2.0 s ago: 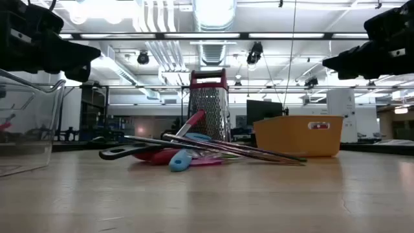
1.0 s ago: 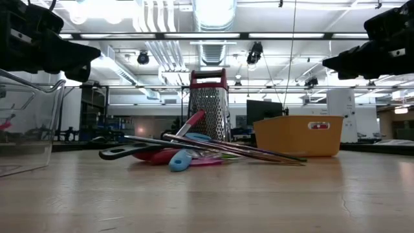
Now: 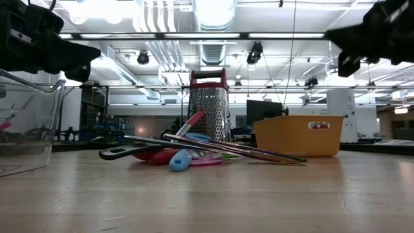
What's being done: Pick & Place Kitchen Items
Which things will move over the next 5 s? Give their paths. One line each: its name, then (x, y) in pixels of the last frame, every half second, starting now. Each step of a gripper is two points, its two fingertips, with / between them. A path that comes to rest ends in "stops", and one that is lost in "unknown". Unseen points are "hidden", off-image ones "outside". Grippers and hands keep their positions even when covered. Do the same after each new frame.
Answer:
dark iridescent chopstick: (246, 148) (246, 148) (246, 148) (246, 148) (246, 148) (246, 148) (246, 148) (246, 148) (246, 148) (247, 145) (242, 137)
robot's right gripper: (325, 34)/(325, 34) (304, 38)/(302, 41) (256, 74)/(258, 82) (239, 109)/(243, 110) (243, 137)/(247, 133) (241, 142)/(244, 138) (241, 146)/(244, 142) (240, 157)/(245, 151) (239, 156)/(242, 152) (241, 153)/(241, 152) (234, 143)/(235, 142)

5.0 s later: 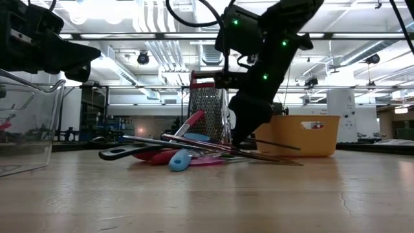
dark iridescent chopstick: (242, 137) (248, 109) (264, 80) (279, 84) (289, 94) (292, 109) (292, 123) (292, 134) hidden hidden hidden
robot's right gripper: (234, 143)/(235, 142) (236, 116)/(237, 115) (254, 86)/(255, 85) (277, 73)/(279, 73) (281, 99)/(283, 98) (284, 113)/(286, 112) (287, 120)/(289, 119) (283, 111)/(284, 111) (243, 84)/(246, 86) (225, 118)/(230, 118) (214, 133)/(218, 130)

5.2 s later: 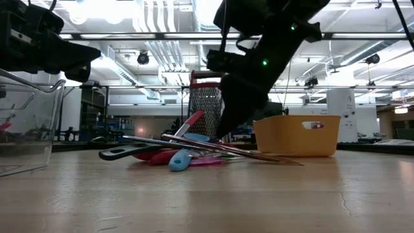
copper metal chopstick: (226, 149) (226, 149) (226, 149) (226, 149) (226, 148) (227, 137) (236, 109) (256, 79) (271, 87) (280, 102) (283, 112)
robot's right gripper: (218, 137)/(221, 133) (219, 153)/(222, 148) (216, 151)/(219, 147) (218, 152)/(219, 151) (218, 151)/(220, 150) (217, 140)/(218, 139) (217, 104)/(219, 105) (249, 78)/(251, 78) (266, 92)/(269, 91) (273, 104)/(276, 103) (274, 113)/(277, 112)

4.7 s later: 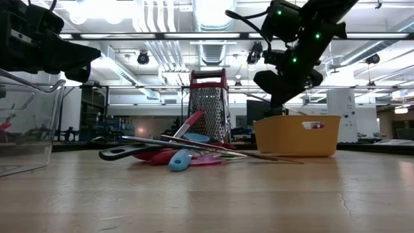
copper metal chopstick: (281, 107) (284, 116) (286, 124) (288, 132) stops
robot's right gripper: (272, 106)/(275, 106) (275, 114)/(278, 113) (276, 123)/(280, 122) (276, 123)/(281, 122) (268, 116)/(276, 114) (236, 92)/(243, 94) (210, 120)/(214, 118) (199, 148)/(204, 141) (204, 151)/(208, 144) (211, 155)/(213, 151) (211, 152)/(211, 151)

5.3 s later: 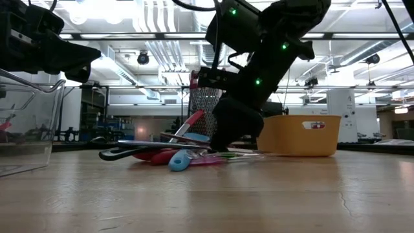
copper metal chopstick: (228, 148) (230, 115) (246, 100) (259, 102) (272, 105) (283, 124) (288, 133) stops
iridescent table knife: (185, 147) (193, 152) (194, 153) (191, 159) (188, 165) stops
robot's right gripper: (210, 150)/(211, 148) (211, 115)/(212, 114) (234, 102)/(236, 101) (249, 85)/(252, 84) (261, 104)/(263, 103) (269, 116)/(271, 114) (273, 117)/(273, 117) (270, 113)/(270, 113) (262, 105)/(262, 105) (237, 97)/(237, 97) (231, 120)/(230, 119)

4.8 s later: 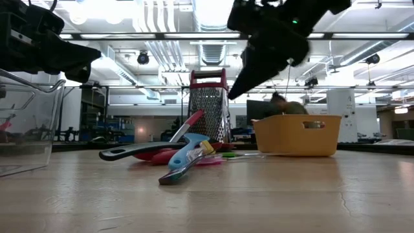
iridescent table knife: (187, 166) (187, 166) (188, 165) (190, 161) (180, 146) (160, 130) (166, 134) (171, 138) stops
light blue peeler: (188, 152) (188, 152) (188, 152) (186, 152) (182, 152) (177, 152) stops
black-handled utensil: (149, 150) (149, 150) (149, 150) (148, 149) (145, 149) (140, 148) stops
red plastic utensil: (176, 153) (176, 153) (176, 153) (175, 153) (172, 153) (169, 153) stops
clear-handled yellow brush: (199, 152) (199, 152) (199, 152) (196, 151) (191, 152) (185, 153) (186, 152) (188, 152) (189, 154) stops
robot's right gripper: (230, 99)/(230, 99) (226, 133)/(223, 125) (217, 149)/(210, 136) (216, 157)/(211, 150) (208, 157)/(207, 154) (207, 149)/(206, 149) (213, 122)/(213, 122) (225, 131)/(225, 131) (230, 153)/(230, 153) (225, 156)/(225, 155) (222, 157)/(222, 156)

